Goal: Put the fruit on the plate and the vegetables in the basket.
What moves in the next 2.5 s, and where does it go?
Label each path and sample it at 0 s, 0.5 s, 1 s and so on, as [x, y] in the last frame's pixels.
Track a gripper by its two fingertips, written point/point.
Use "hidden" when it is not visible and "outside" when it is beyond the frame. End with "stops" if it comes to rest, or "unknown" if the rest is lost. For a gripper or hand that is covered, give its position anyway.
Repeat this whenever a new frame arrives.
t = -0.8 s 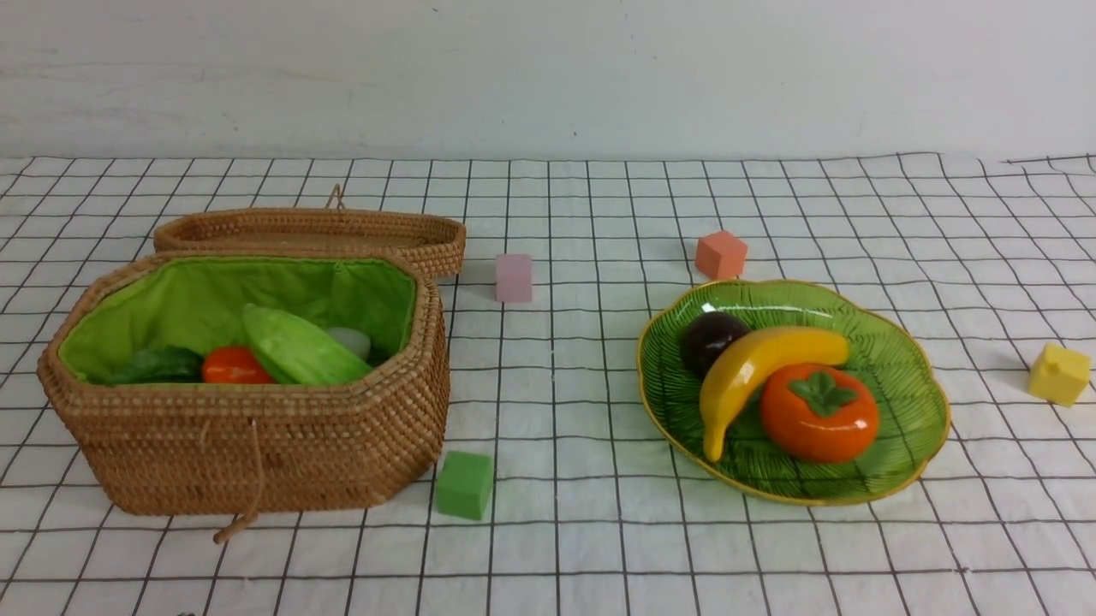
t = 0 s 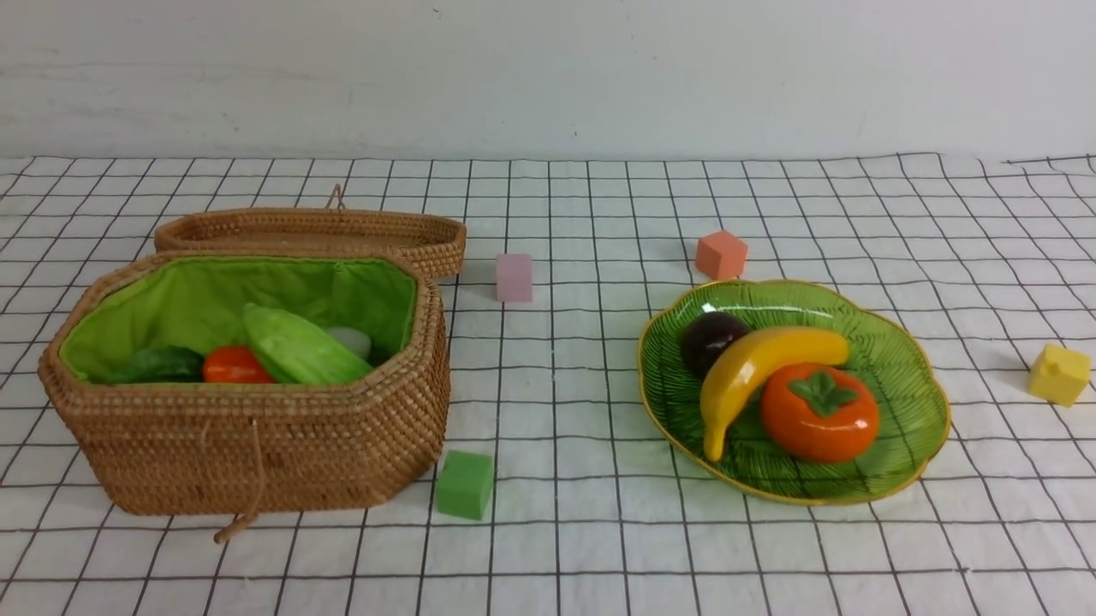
robot's left gripper: outside outside [159, 596]/[159, 596] outside stops

